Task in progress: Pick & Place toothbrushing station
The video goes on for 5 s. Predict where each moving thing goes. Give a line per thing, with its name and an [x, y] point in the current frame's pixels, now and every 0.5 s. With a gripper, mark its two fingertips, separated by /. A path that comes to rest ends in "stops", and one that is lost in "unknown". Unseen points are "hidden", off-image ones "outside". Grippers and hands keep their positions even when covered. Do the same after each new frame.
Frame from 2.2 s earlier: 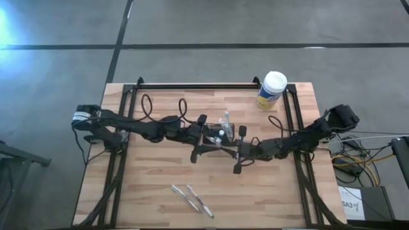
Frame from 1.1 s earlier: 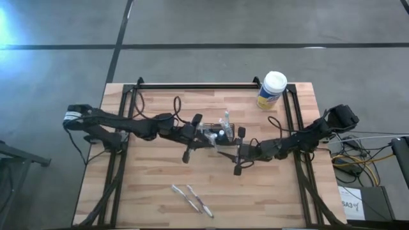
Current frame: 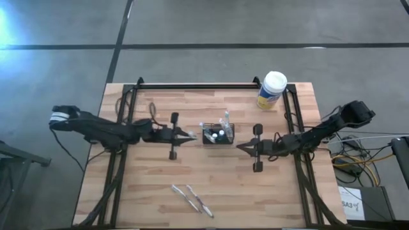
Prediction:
white and blue toothbrush: [192, 137] [206, 135] [208, 134] stops
robot's left gripper: [195, 137]/[195, 137] [209, 133]/[209, 134] [208, 131]/[208, 132] [211, 132]/[211, 133] [209, 132]/[209, 133] [209, 133]/[209, 139] [204, 127]/[204, 140] [172, 137]/[171, 141] [158, 139]/[158, 139] [160, 143]/[160, 143] [160, 145]/[160, 145]
robot's right gripper: [236, 146]/[236, 146] [239, 146]/[239, 146] [239, 146]/[239, 146] [238, 146]/[238, 146] [238, 146]/[238, 146] [238, 146]/[238, 146] [238, 147]/[238, 147] [241, 143]/[241, 143] [255, 137]/[255, 137] stops

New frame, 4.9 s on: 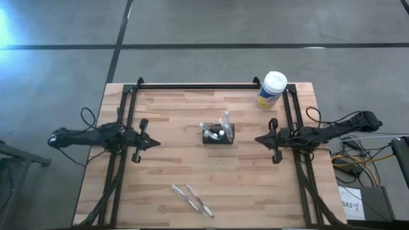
white and purple toothbrush: [201, 202] [201, 202] [201, 202] [201, 202] [201, 202] [201, 202] [201, 202] hidden [196, 184] [195, 171] [194, 158]
robot's left gripper: [160, 145]/[160, 145] [161, 145]/[161, 145] [161, 145]/[161, 145] [161, 145]/[161, 145] [161, 145]/[161, 146] [161, 145]/[161, 146] [161, 145]/[161, 146] [161, 145]/[161, 146] [161, 145]/[161, 145] [162, 144]/[161, 145] [166, 138]/[165, 145]
robot's right gripper: [254, 139]/[254, 139] [253, 140]/[253, 140] [230, 157]/[230, 157] [205, 183]/[205, 183] [191, 194]/[193, 190] [194, 195]/[198, 187] [196, 193]/[200, 186] [200, 186]/[200, 186] [192, 179]/[192, 179] [193, 171]/[193, 171] [193, 151]/[193, 151]

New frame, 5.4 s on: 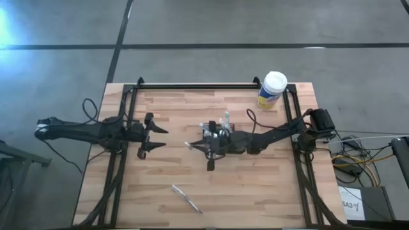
white and purple toothbrush: [194, 148] [193, 145] [192, 143] [191, 142] [183, 141] [166, 139] [154, 138] [165, 130] [182, 119] [196, 114] [205, 118]
robot's left gripper: [170, 134]/[169, 145] [183, 134]/[181, 146] [193, 134]/[191, 146] [193, 136]/[192, 142] [191, 141]/[190, 142] [165, 136]/[165, 137] [156, 138]/[156, 139] [159, 128]/[159, 129] [176, 112]/[176, 113] [201, 110]/[201, 111] [207, 113]/[207, 114]
robot's right gripper: [189, 145]/[189, 145] [189, 141]/[189, 141] [189, 140]/[189, 140] [189, 139]/[189, 139] [190, 141]/[190, 139] [222, 137]/[222, 136] [251, 131]/[251, 131] [250, 134]/[250, 134] stops

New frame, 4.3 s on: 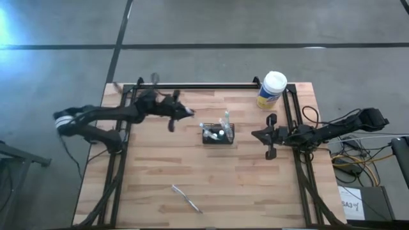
white and purple toothbrush: [192, 113] [201, 116] [207, 120] [209, 124] [211, 126] stops
robot's left gripper: [193, 112]/[193, 113] [206, 111]/[205, 112] [209, 117]/[209, 118] [211, 123]/[210, 124] [211, 123]/[210, 125] [212, 118]/[209, 128] [215, 110]/[211, 122] [213, 106]/[209, 119] [219, 112]/[218, 113] [218, 118]/[218, 118] [215, 120]/[215, 120]

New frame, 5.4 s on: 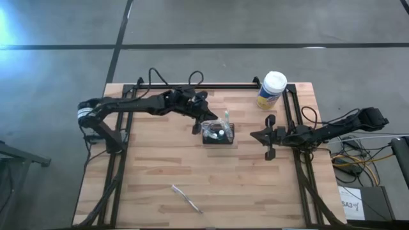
white and gray toothbrush: [187, 198] [187, 198] [187, 198] [187, 198] [187, 198] [187, 198] [187, 198] [187, 198] [187, 196] [188, 182] [200, 161]
robot's left gripper: [216, 118]/[216, 118] [185, 122]/[184, 124] [161, 133]/[161, 133] [158, 134]/[158, 135] [159, 135]/[159, 135] [160, 137]/[160, 138] stops
robot's right gripper: [250, 134]/[250, 134] [250, 134]/[250, 134] [250, 134]/[250, 134] [238, 136]/[238, 136] [204, 164]/[204, 164] [182, 187]/[182, 187] [180, 198]/[182, 193] [183, 200]/[187, 192] [187, 193]/[187, 191] [186, 179]/[186, 179] [197, 159]/[196, 158]

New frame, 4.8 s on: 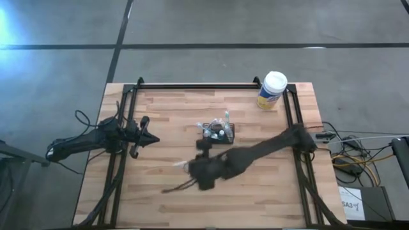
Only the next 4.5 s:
white and gray toothbrush: [189, 166] [217, 152] [231, 142] [233, 132] [231, 127] [229, 128] [227, 128] [243, 137] [251, 128] [251, 123]
robot's left gripper: [160, 141]/[160, 141] [161, 134]/[161, 134] [172, 128]/[172, 128] [187, 124]/[187, 127] [184, 124]/[184, 127] [175, 125]/[175, 128] stops
robot's right gripper: [192, 162]/[192, 161] [216, 149]/[216, 148] [229, 142]/[229, 141] [234, 130]/[234, 129] [227, 127]/[227, 127] [225, 128]/[225, 128] [226, 130]/[226, 129] [241, 136]/[241, 135] [246, 127]/[246, 126] [249, 122]/[249, 122]

